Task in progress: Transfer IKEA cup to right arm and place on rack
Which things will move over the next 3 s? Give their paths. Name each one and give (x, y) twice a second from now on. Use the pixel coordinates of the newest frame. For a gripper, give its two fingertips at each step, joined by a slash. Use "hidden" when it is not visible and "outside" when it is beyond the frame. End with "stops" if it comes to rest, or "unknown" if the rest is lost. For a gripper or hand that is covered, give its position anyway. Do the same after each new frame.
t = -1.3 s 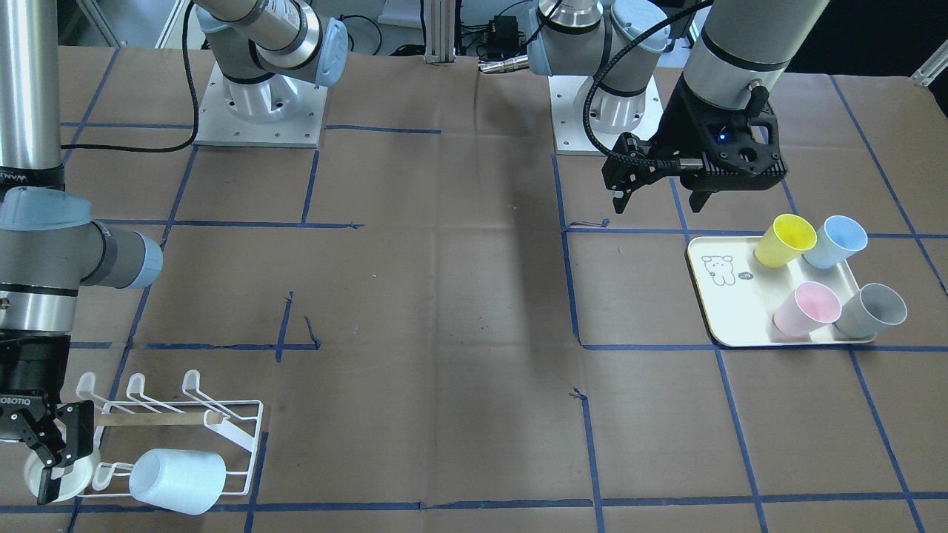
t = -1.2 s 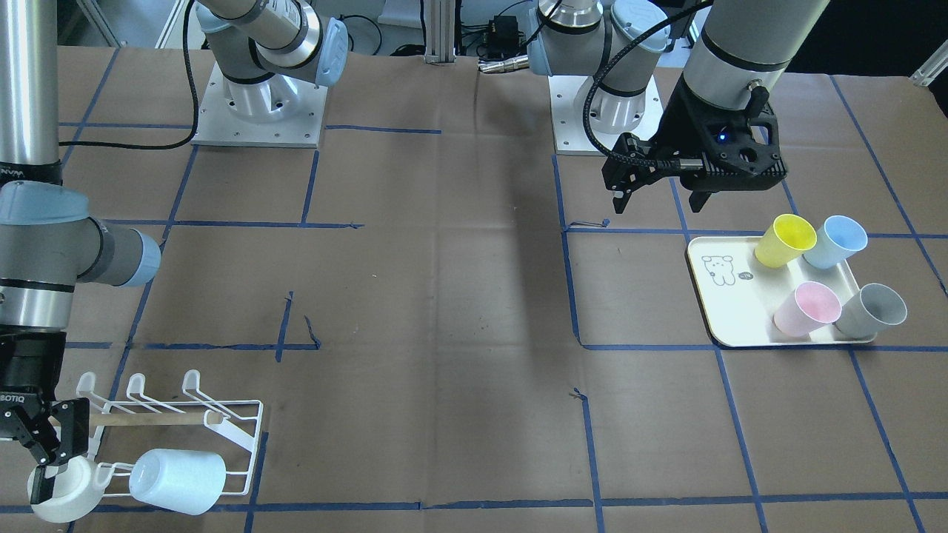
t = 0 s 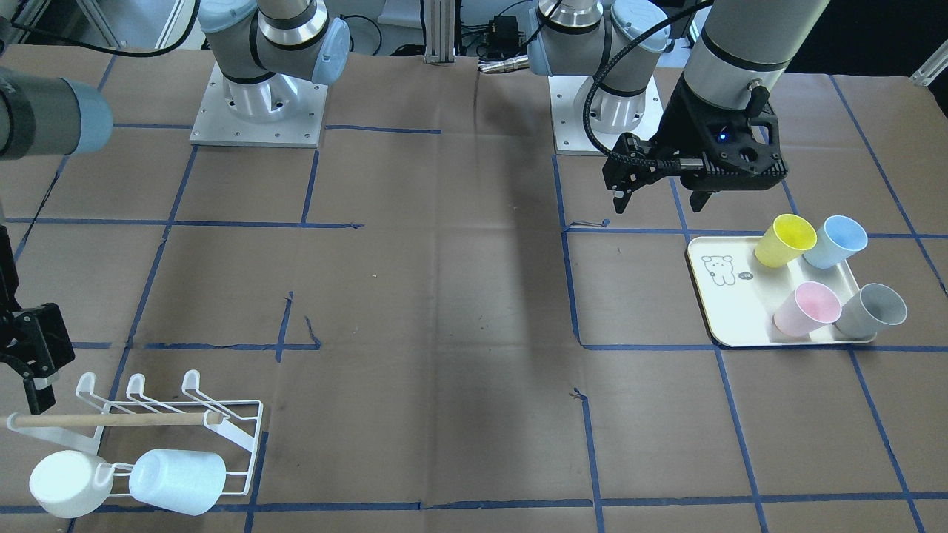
robot's right gripper: (51, 400)/outside (114, 323)/(31, 320) (211, 194)/(133, 192) (259, 165)/(182, 165) (268, 167)/(193, 166) (277, 167)/(202, 167) (278, 166)/(204, 166)

